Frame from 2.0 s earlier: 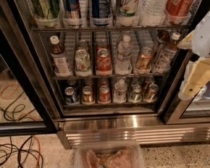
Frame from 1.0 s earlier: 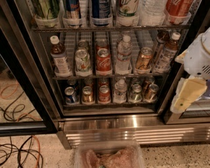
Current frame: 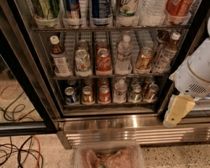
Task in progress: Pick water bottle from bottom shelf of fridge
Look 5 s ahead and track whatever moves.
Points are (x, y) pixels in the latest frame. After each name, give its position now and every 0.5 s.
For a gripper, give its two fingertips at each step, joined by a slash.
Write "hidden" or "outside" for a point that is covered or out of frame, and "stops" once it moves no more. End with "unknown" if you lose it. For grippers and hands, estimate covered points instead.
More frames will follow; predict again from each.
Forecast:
robot gripper: (167, 125)/(170, 78) (152, 137)/(161, 96) (144, 142)/(156, 106) (138, 141)/(152, 110) (132, 135)/(148, 109) (125, 130)/(143, 108) (123, 128)/(142, 108) (120, 124)/(139, 108) (117, 120)/(137, 108) (115, 116)/(136, 105) (113, 114)/(134, 104)

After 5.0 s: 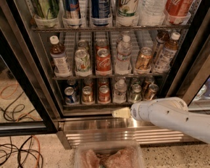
robot gripper: (113, 114)/(134, 104) (111, 107)/(132, 101) (110, 102)/(131, 97) (109, 100)/(129, 95) (107, 98)/(129, 93) (106, 96)/(128, 92) (105, 94)/(128, 90) (107, 93)/(128, 88) (109, 90)/(130, 86) (111, 87)/(130, 84) (113, 87)/(129, 85)

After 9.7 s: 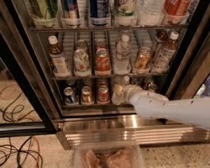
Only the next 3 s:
clear water bottle: (120, 91) (122, 92) (123, 96) (123, 101) (123, 111) (122, 122) (118, 128)
second clear water bottle: (118, 84) (119, 86) (120, 89) (121, 92) stops
robot gripper: (115, 87)/(128, 86) (116, 88)/(129, 87) (117, 91)/(130, 91) (118, 95)/(131, 95) (118, 103)/(132, 104) (117, 111)/(131, 113) (114, 117)/(128, 118)

